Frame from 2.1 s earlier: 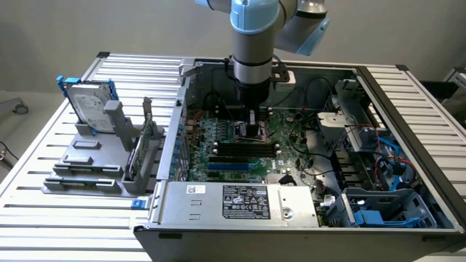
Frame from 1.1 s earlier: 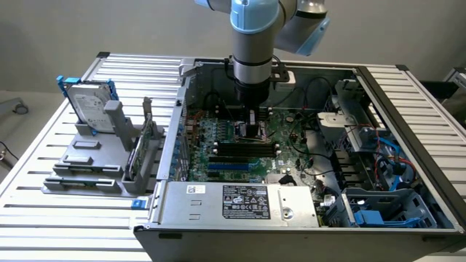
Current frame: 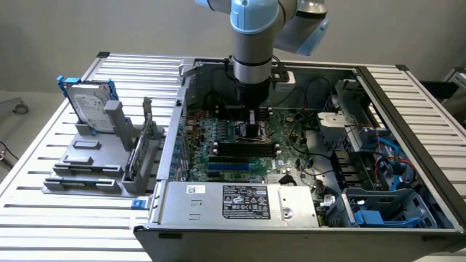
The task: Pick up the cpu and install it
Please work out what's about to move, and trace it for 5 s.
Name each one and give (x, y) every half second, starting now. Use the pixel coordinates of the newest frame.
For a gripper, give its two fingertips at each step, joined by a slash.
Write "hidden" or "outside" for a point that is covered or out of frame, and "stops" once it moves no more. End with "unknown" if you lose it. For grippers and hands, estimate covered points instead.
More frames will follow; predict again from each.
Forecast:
gripper: (251, 139)/(250, 124) (251, 139)/(250, 124) (251, 139)/(250, 123) (251, 138)/(250, 122) (250, 137)/(250, 121) (250, 135)/(249, 120) (248, 132)/(248, 122) (247, 129)/(247, 125) (245, 127)/(245, 127) (243, 127)/(243, 127) (240, 127)/(240, 127)

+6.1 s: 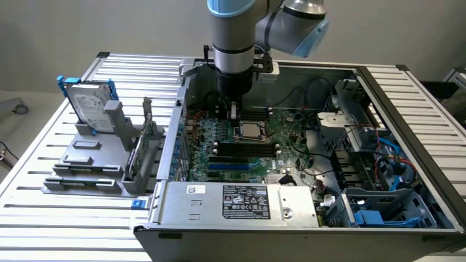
gripper: (236, 126)/(236, 126) (236, 126)/(236, 126) (236, 126)/(236, 126) (236, 125)/(236, 125) (238, 120)/(238, 120) (244, 116)/(244, 116) (252, 114)/(252, 114) (262, 114)/(262, 113) (271, 113)/(271, 113) (280, 113)/(280, 113) (287, 113)/(287, 113)

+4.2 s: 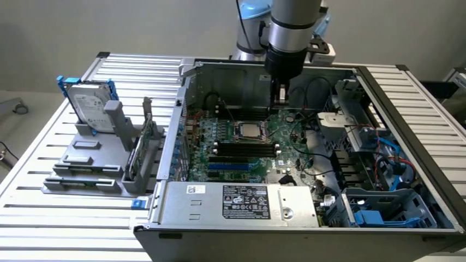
metal CPU socket retention plate: (272, 124) (272, 124) (272, 124) (272, 124) (272, 124) (272, 124) (271, 123) (268, 122) (263, 123) (254, 128) (250, 130)
gripper: (275, 113)/(275, 113) (283, 113)/(283, 113) (289, 113)/(289, 112) (291, 114)/(290, 114) (290, 117)/(290, 117) (288, 118)/(288, 118) (282, 118)/(282, 118) (278, 118)/(278, 118) (273, 118)/(273, 118) (270, 118)/(270, 118) (266, 119)/(266, 119)

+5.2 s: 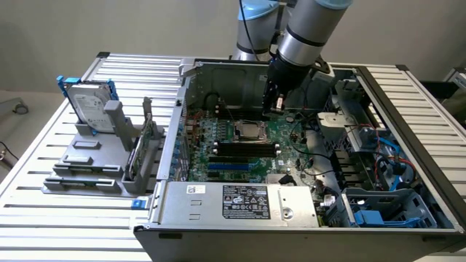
gripper: (263, 120)/(263, 119) (258, 120)/(258, 120) (253, 121)/(253, 121) (249, 122)/(249, 122) (247, 123)/(247, 123) (245, 124)/(245, 124) (242, 125)/(242, 125) (240, 125)/(240, 125) stops

